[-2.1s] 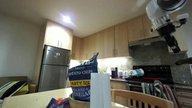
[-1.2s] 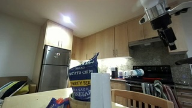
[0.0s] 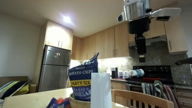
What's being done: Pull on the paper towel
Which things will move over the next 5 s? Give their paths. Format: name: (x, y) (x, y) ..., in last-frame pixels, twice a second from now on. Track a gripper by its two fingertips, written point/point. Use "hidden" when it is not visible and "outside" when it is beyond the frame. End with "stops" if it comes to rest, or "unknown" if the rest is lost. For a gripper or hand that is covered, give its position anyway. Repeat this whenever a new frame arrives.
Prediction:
gripper: (139, 54)/(142, 62) (138, 57)/(140, 65) (131, 64)/(129, 70) (126, 65)/(117, 71) (125, 66)/(111, 70) (121, 69)/(106, 73) (116, 62)/(101, 64) (118, 61)/(104, 64) (121, 65)/(107, 70) (122, 69)/(108, 75) (121, 73)/(111, 80)

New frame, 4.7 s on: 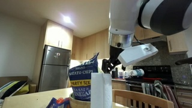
white paper towel roll: (101, 91) (104, 91) (106, 91) (109, 90) (113, 90) (119, 90) (124, 90) (128, 90) (132, 91) (134, 91) (135, 91)
gripper: (122, 70)/(108, 76) (120, 75)/(112, 80) (116, 78)/(116, 78) (118, 78)/(118, 78) (126, 73)/(126, 73) (134, 72)/(134, 72) (143, 76)/(143, 76) (148, 78)/(148, 78) (150, 78)/(150, 78) (152, 79)/(152, 79) (152, 79)/(152, 79)

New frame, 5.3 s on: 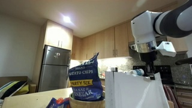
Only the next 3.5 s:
white paper towel roll: (135, 91) (136, 92) (138, 93) (139, 94) (137, 93) (134, 92) stops
gripper: (152, 79)/(152, 79) (155, 83)/(155, 83) (159, 88)/(159, 88) (159, 88)/(159, 88) (158, 83)/(158, 88) (153, 73)/(153, 82) (143, 54)/(143, 60) (141, 49)/(140, 54)

